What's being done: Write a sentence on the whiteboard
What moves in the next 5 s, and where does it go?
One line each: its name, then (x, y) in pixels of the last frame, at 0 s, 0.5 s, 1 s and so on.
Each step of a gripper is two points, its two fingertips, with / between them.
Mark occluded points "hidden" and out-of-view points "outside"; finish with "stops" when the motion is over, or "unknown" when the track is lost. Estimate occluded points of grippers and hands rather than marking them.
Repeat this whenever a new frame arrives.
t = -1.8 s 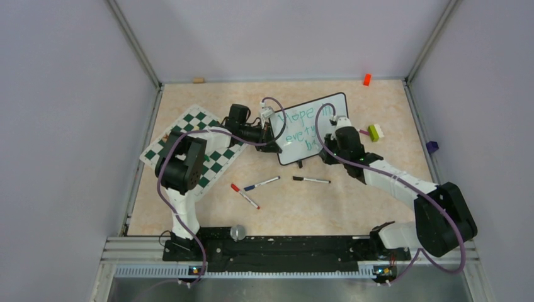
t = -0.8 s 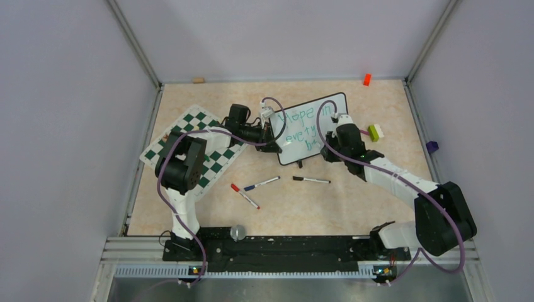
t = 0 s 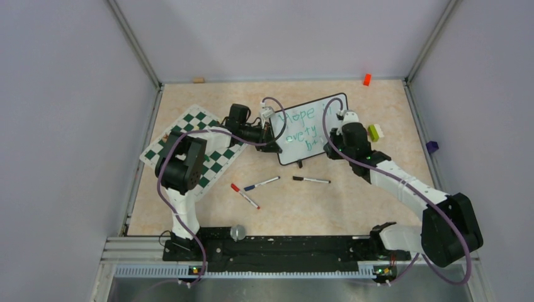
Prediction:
robot's right gripper: (325, 147)/(327, 147) (325, 149)/(326, 149) (325, 149)/(327, 149) (328, 148)/(330, 148) (327, 146)/(329, 146) (325, 146)/(326, 146) (326, 152)/(328, 152) (330, 150)/(332, 150) (337, 143)/(339, 144) (333, 146)/(335, 146) (334, 147)/(336, 147)

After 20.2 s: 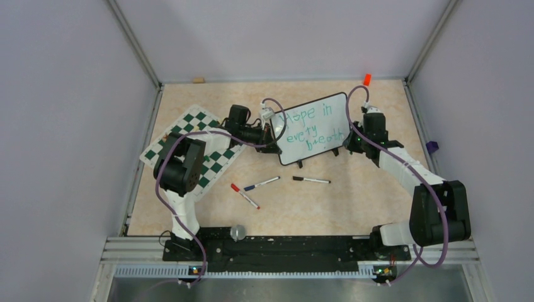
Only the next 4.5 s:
green marker: (345, 143) (346, 144) (348, 146) (351, 140) (352, 143) (354, 142) (346, 143) (336, 144) (331, 148) (329, 148)
robot's left gripper: (281, 152)/(281, 152) (281, 152)/(281, 152) (282, 152)/(282, 152) (276, 155)/(282, 163) (262, 155)/(273, 166) (221, 160)/(241, 156) (190, 155)/(203, 144) (193, 172)/(202, 164) (197, 161)/(206, 152) (201, 160)/(203, 158)
robot's right gripper: (345, 143)/(346, 143) (345, 146)/(346, 147) (345, 149)/(347, 149) (350, 140)/(352, 140) (351, 142)/(353, 142) (353, 140)/(355, 140) (346, 142)/(347, 142) (335, 144)/(336, 144) (330, 148)/(331, 148) (328, 150)/(329, 149)

